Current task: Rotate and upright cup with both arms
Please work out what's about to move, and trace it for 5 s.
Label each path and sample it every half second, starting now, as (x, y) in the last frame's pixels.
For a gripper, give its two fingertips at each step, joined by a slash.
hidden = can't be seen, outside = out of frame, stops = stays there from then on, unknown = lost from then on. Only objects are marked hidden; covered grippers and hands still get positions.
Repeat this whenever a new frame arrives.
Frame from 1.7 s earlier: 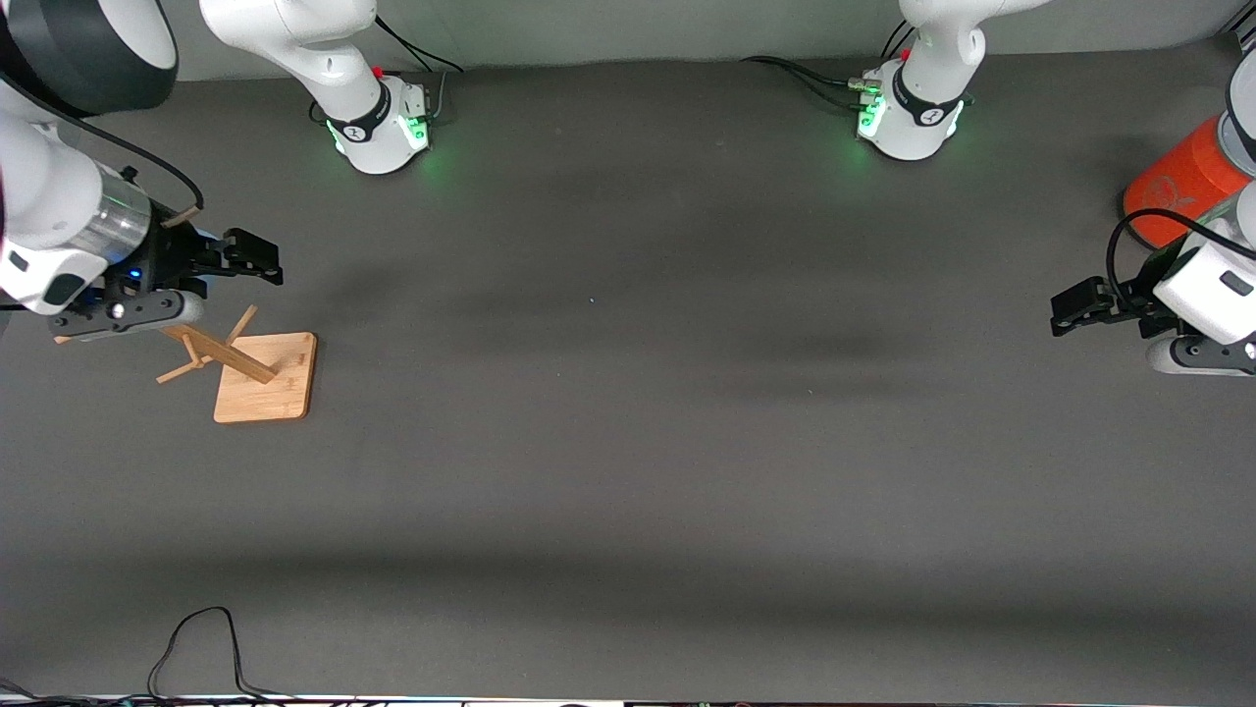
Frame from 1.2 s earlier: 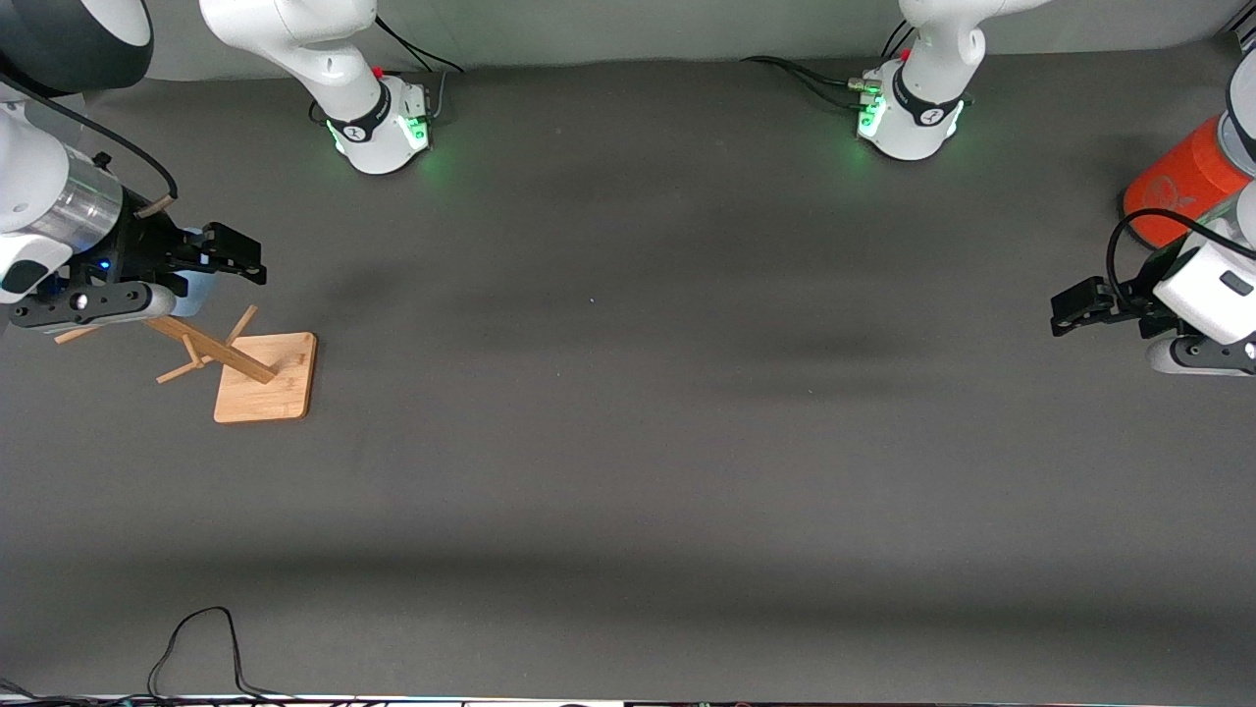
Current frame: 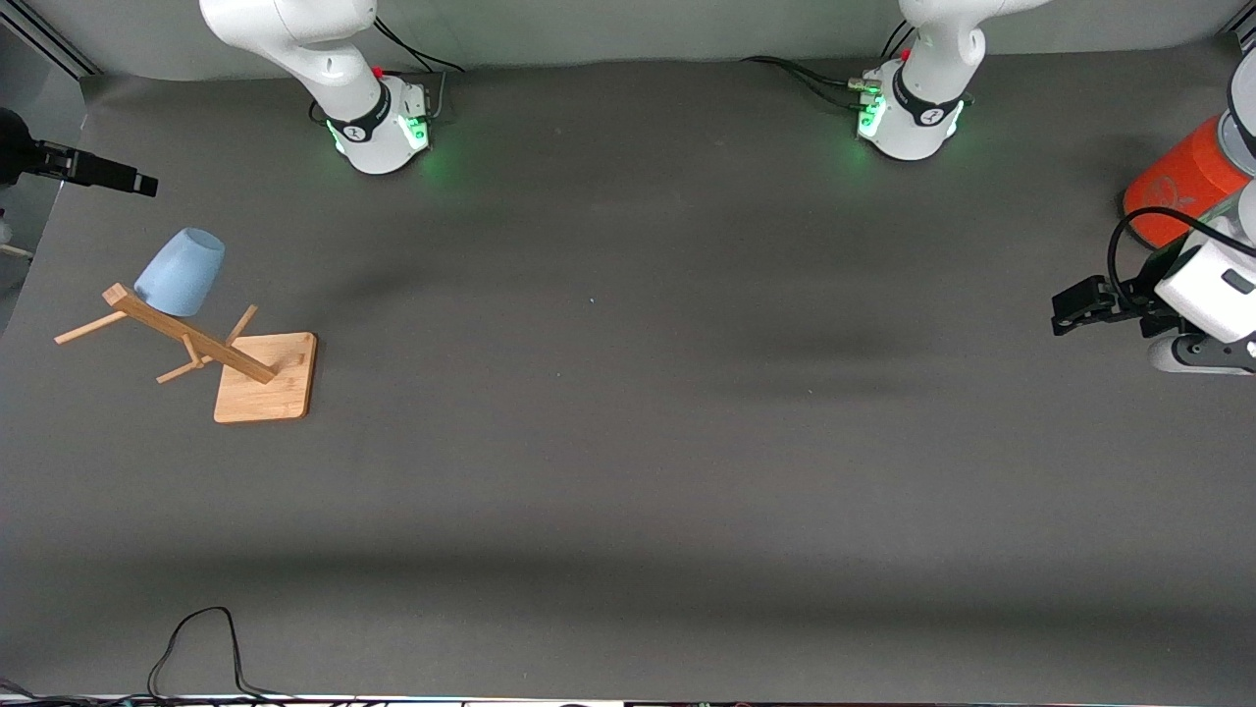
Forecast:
light blue cup: (180, 271) (180, 271) (180, 271) (180, 271) (182, 272) (184, 275) (177, 280) (171, 279) (167, 267) (181, 255) (214, 244)
robot's right gripper: (93, 177)/(154, 190) (135, 178)/(185, 198) (162, 205)/(206, 228) (181, 223)/(221, 248) (196, 235)/(230, 260) (202, 245)/(233, 270) (198, 252)/(223, 274) (197, 249)/(221, 272) (190, 233)/(212, 259) (201, 222)/(221, 250) (237, 208)/(257, 238)

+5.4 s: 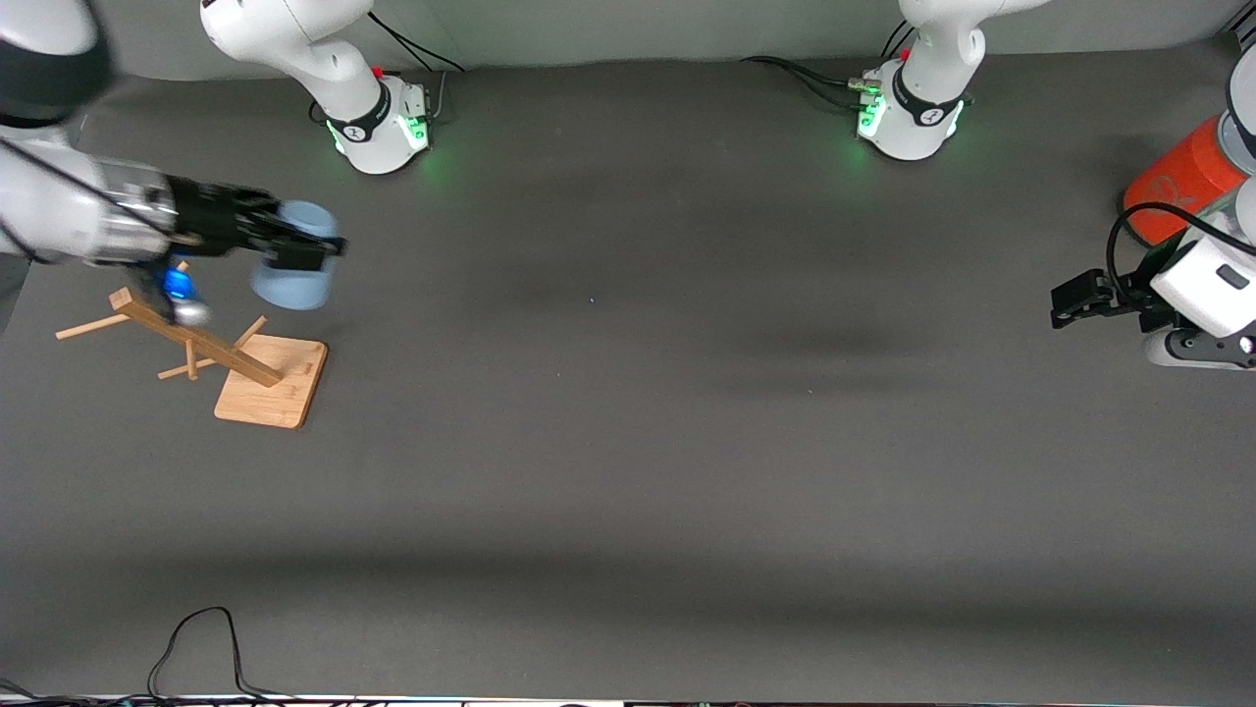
light blue cup: (296, 255) (446, 329) (614, 396) (672, 398) (699, 382) (707, 372) stops
robot's left gripper: (1058, 321)/(1140, 325) (1063, 321)/(1145, 325) (1062, 321)/(1144, 325) (1061, 321)/(1143, 325) (1061, 320)/(1143, 325) (1060, 319)/(1142, 323) (1043, 317)/(1115, 308) (998, 345)/(1040, 300) (855, 384)/(882, 323) (771, 374)/(789, 323) (763, 388)/(778, 339)
robot's right gripper: (316, 220)/(343, 246) (467, 303)/(504, 323) (615, 366)/(651, 383) (656, 384)/(693, 382) (667, 379)/(698, 363) (674, 366)/(717, 342) (607, 342)/(660, 317) (409, 308)/(474, 285) (305, 283)/(374, 267) (286, 284)/(355, 270) (238, 279)/(308, 270)

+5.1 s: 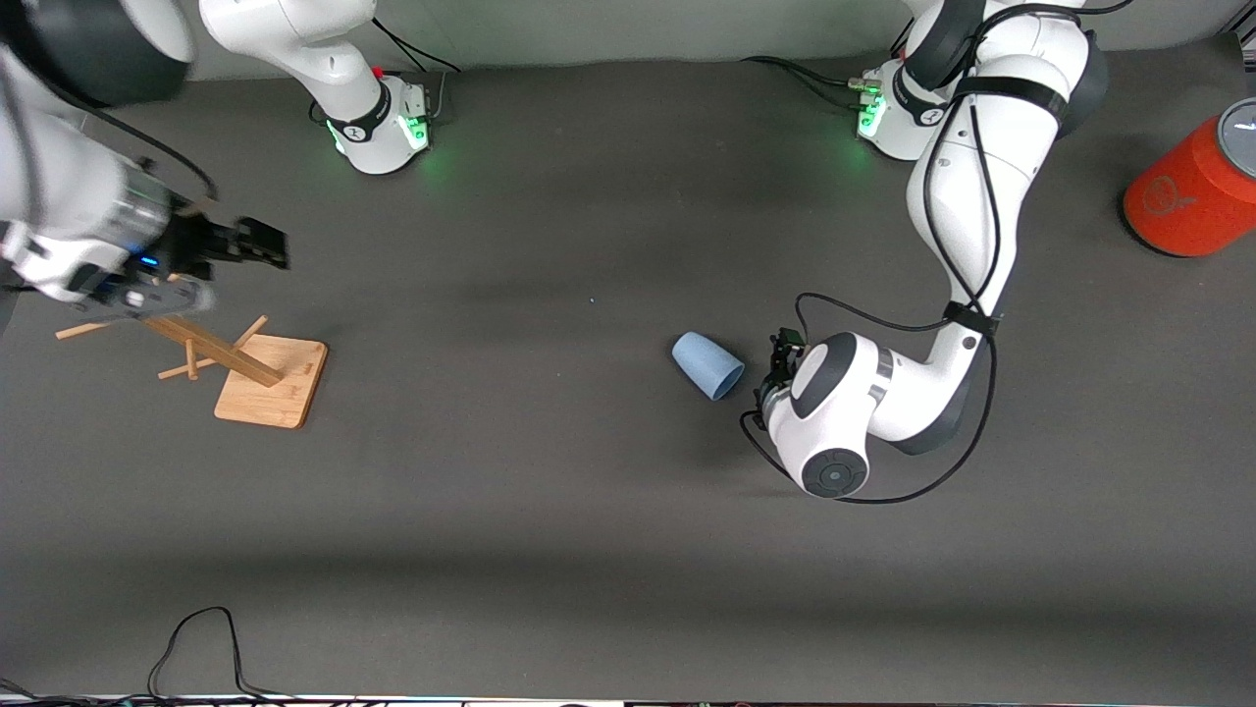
light blue cup: (709, 365) (707, 365) (706, 366) (689, 377) (664, 367) (661, 350) (661, 333) (657, 331) stops
robot's left gripper: (758, 388)/(774, 339) (729, 379)/(743, 337) (729, 356)/(730, 353) (714, 362)/(715, 359) (683, 351)/(683, 348) (668, 319)/(668, 316) (663, 304)/(663, 301) (660, 319)/(659, 296) (638, 308)/(646, 257) (696, 321)/(734, 272) (853, 332)/(924, 304)
robot's right gripper: (215, 273)/(285, 263) (173, 256)/(244, 246) (165, 265)/(235, 257) (180, 290)/(250, 281) stops

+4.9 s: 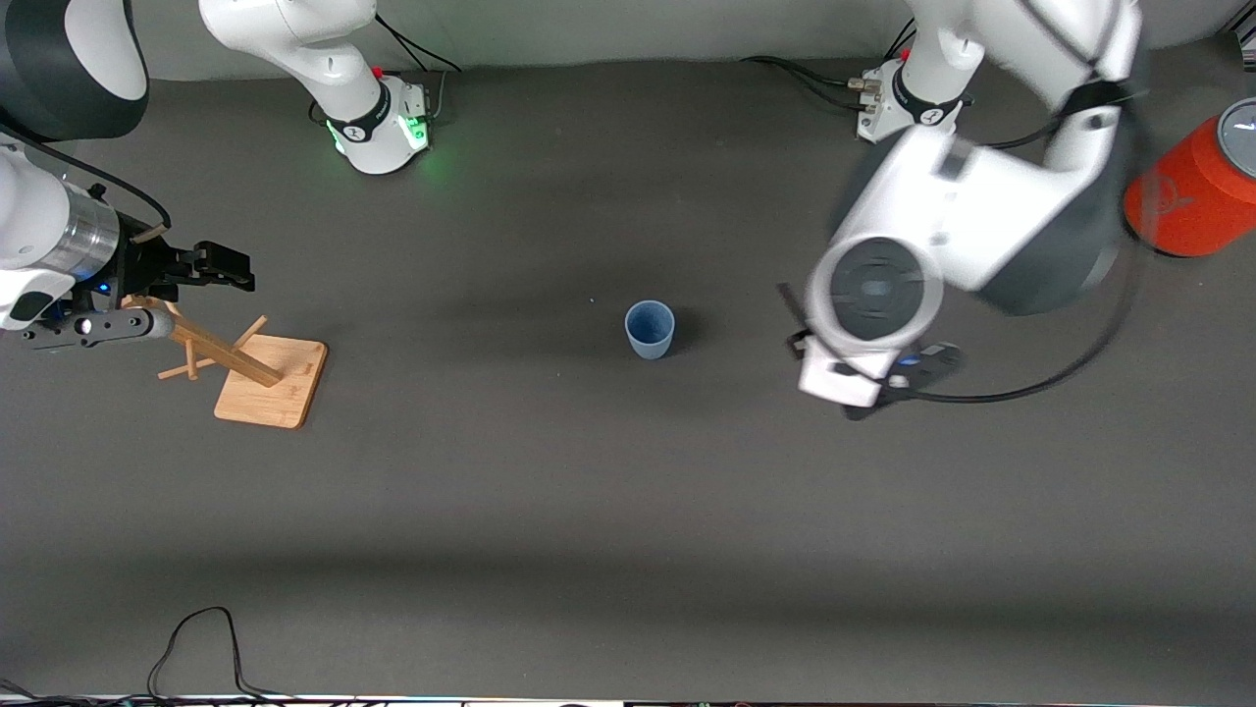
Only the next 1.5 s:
robot's left gripper: (819, 338)/(884, 303) (992, 270)/(1073, 263) (1081, 245)/(1165, 248) (1075, 252)/(1161, 257)
robot's right gripper: (179, 293)/(250, 284) (181, 293)/(252, 284) (160, 290)/(232, 281) (145, 289)/(217, 281)

